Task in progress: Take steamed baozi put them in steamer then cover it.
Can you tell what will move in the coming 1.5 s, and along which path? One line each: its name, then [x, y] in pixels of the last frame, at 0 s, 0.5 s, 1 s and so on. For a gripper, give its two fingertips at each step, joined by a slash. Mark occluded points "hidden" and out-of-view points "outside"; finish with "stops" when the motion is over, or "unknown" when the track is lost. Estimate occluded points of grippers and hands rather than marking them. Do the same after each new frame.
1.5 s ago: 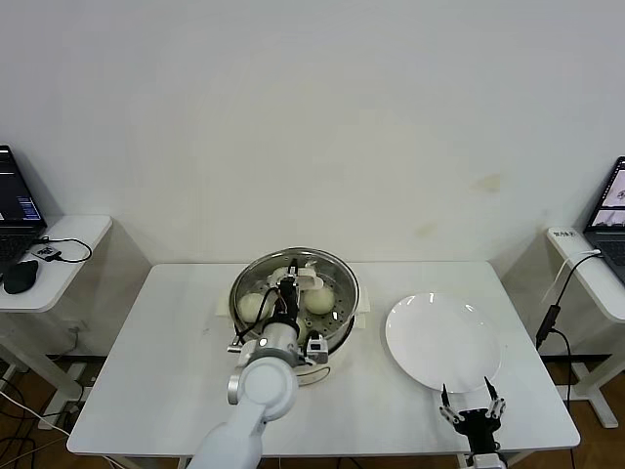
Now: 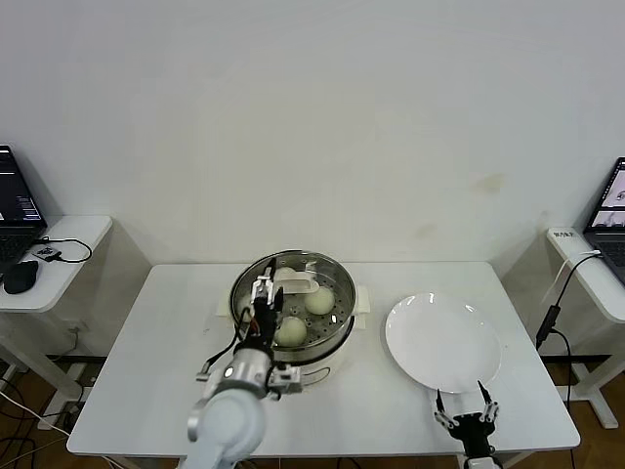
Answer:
robot's left gripper: [275, 246]/[283, 272] [226, 286]/[256, 315] [154, 333]/[202, 343] [131, 361]/[178, 359]
robot's right gripper: [487, 378]/[445, 383] [483, 379]/[441, 385] [471, 382]/[430, 391] [449, 391]/[408, 400]

